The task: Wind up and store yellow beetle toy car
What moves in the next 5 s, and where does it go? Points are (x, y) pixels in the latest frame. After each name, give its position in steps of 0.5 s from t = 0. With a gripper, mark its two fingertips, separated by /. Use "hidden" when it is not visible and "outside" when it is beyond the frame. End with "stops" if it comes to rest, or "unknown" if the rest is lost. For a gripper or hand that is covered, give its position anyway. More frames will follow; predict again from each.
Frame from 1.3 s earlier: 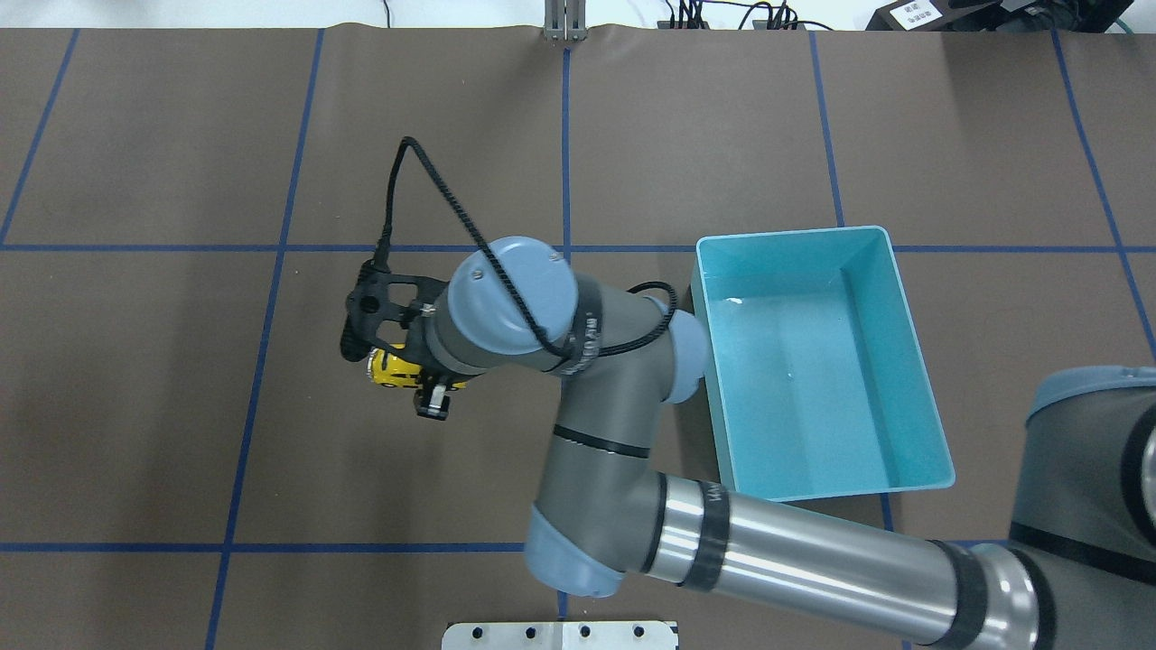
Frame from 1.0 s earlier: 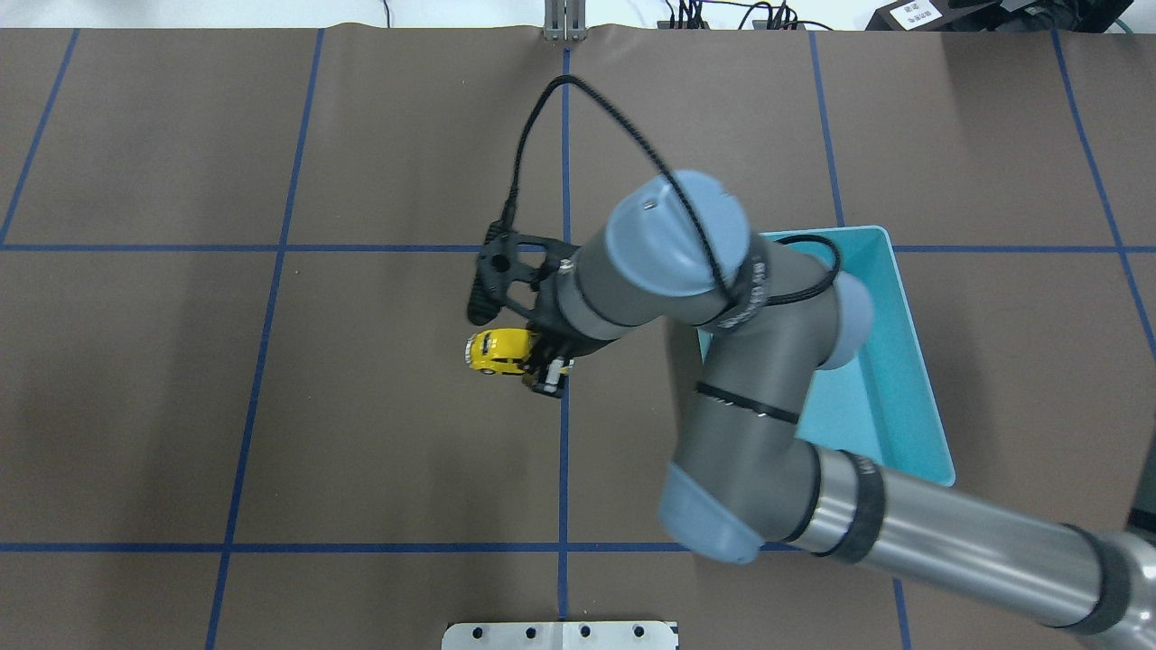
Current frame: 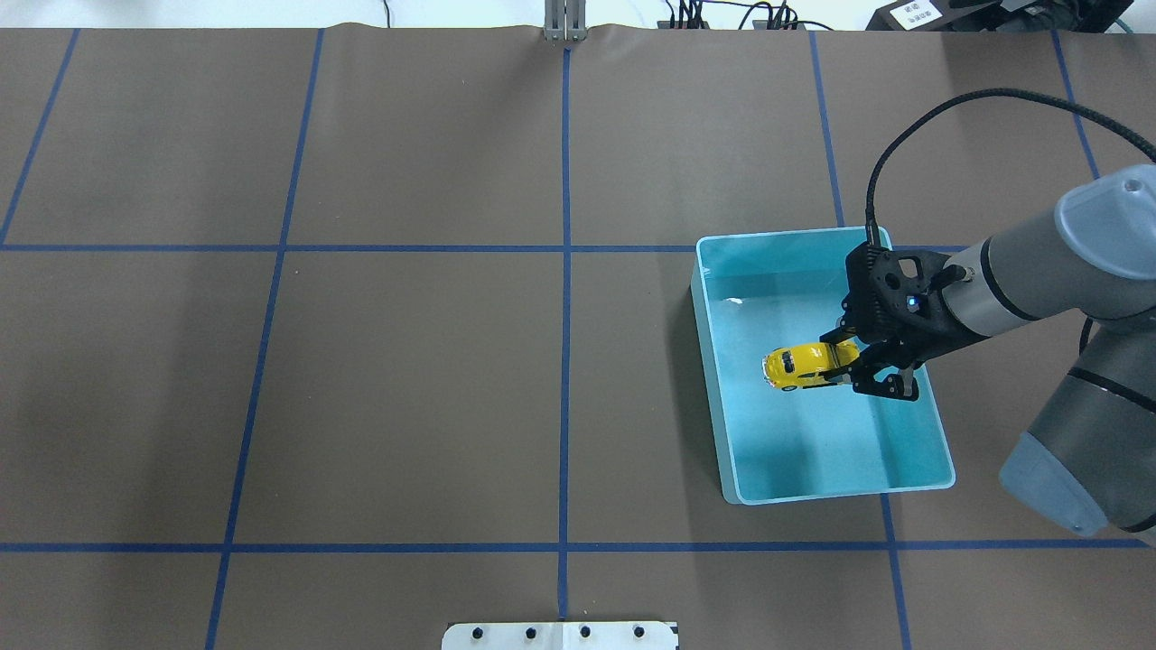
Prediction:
robot's right gripper: (827, 376)/(824, 344) (829, 377)/(825, 348) (813, 393)/(807, 347) (868, 367)/(859, 301) (1072, 342)/(1079, 285) outside outside outside outside outside outside

